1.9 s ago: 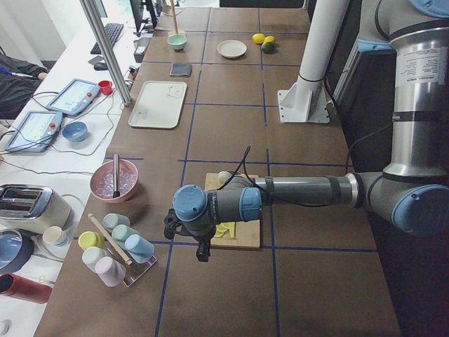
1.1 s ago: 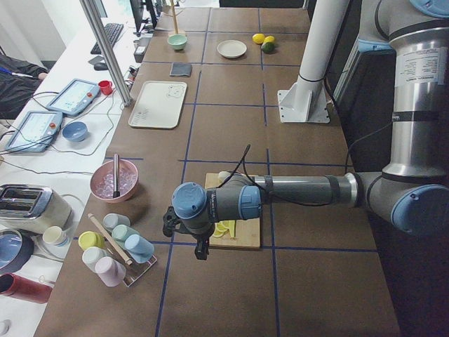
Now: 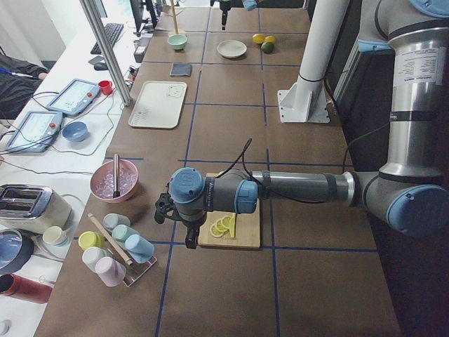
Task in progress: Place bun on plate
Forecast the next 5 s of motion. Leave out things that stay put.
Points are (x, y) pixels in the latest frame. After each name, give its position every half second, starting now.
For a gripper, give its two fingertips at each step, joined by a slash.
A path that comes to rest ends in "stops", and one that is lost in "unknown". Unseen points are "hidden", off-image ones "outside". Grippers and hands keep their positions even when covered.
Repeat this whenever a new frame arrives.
round cream plate: (232, 48) (232, 48) (232, 48) (230, 49) (227, 49) (224, 50) (217, 60) (220, 84) (225, 99) stops
left gripper: (191, 249)/(192, 246) (190, 248)/(191, 245) (190, 247)/(190, 245) (189, 247)/(190, 244) (189, 246)/(190, 243) (189, 246)/(189, 243) (190, 247)/(190, 245) (190, 249)/(191, 246) (189, 249)/(190, 246) (190, 246)/(191, 243) (194, 224)/(195, 222)
right gripper: (223, 30)/(224, 27) (226, 36)/(227, 33) (229, 42)/(229, 39) (230, 44)/(230, 41) (229, 42)/(229, 40) (227, 41)/(227, 39) (221, 53)/(221, 51) (225, 76)/(225, 74) (230, 90)/(230, 88) (229, 91)/(229, 88) (224, 80)/(224, 78)

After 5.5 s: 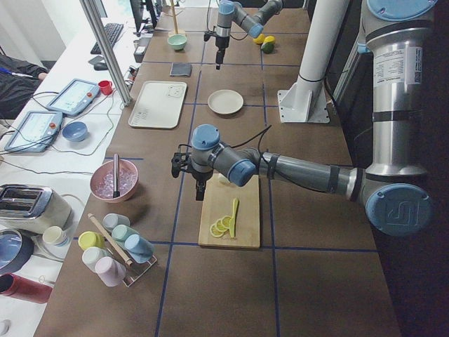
small white bun: (224, 177) (224, 177) (224, 177) (224, 177) (224, 177) (224, 177) (224, 175) (225, 172) (225, 151) (224, 126) (224, 108)
left gripper: (199, 201)/(200, 198) (210, 194)/(211, 189) (221, 188)/(221, 181) (226, 184)/(227, 176) (226, 184)/(227, 176) (226, 183)/(227, 176) (226, 181)/(227, 174) (227, 177)/(228, 171) (226, 156)/(227, 150) (225, 130)/(225, 125) (224, 111)/(225, 107)
right gripper: (217, 69)/(218, 67) (216, 63)/(216, 60) (214, 57)/(215, 54) (213, 54)/(214, 51) (214, 54)/(214, 51) (214, 54)/(214, 51) (214, 54)/(214, 51) (213, 53)/(214, 51) (212, 45)/(212, 42) (210, 34)/(210, 32) (209, 27)/(209, 25)

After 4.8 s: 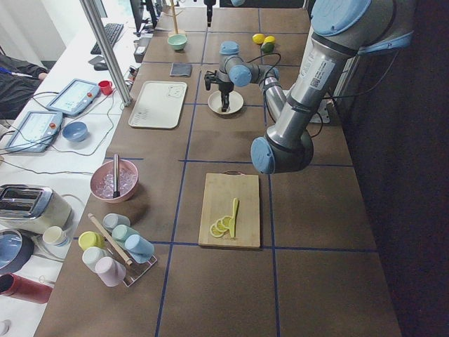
left gripper: (224, 112)/(224, 107) (226, 109)/(227, 105) (228, 106)/(229, 102) (229, 103)/(230, 99) (226, 101)/(227, 97) (224, 99)/(224, 96) (213, 112)/(213, 109) (193, 143)/(190, 139) (173, 174)/(167, 169) (179, 204)/(175, 200) (186, 234)/(185, 231)

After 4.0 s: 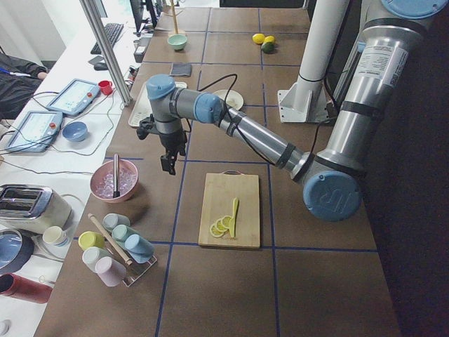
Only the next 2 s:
left gripper: (173, 175)/(166, 170) (179, 205)/(176, 201) (186, 235)/(185, 232) (191, 259)/(192, 256) (190, 261)/(191, 259)

